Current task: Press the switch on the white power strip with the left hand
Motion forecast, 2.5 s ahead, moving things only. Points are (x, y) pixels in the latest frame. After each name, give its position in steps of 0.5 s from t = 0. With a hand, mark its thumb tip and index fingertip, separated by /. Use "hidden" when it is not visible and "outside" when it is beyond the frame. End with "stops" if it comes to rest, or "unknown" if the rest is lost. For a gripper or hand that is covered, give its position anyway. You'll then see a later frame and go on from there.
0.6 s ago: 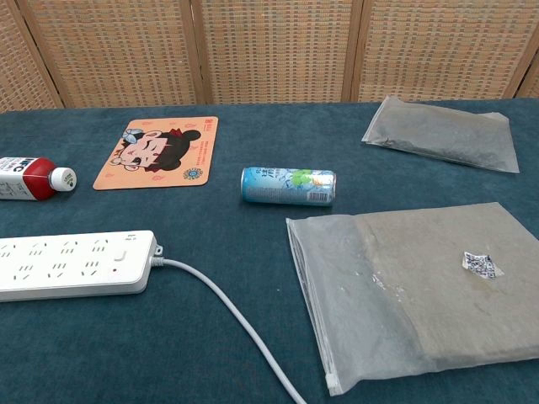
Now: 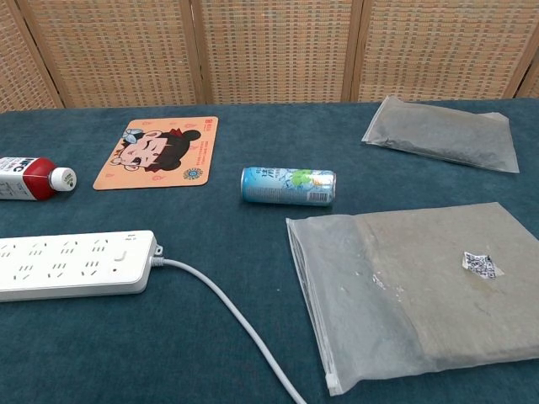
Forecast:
left robot hand: outside (9, 234)/(77, 198) (56, 239)/(110, 237) (71, 249)/(121, 249) (77, 255)/(126, 254) (73, 258)/(124, 254)

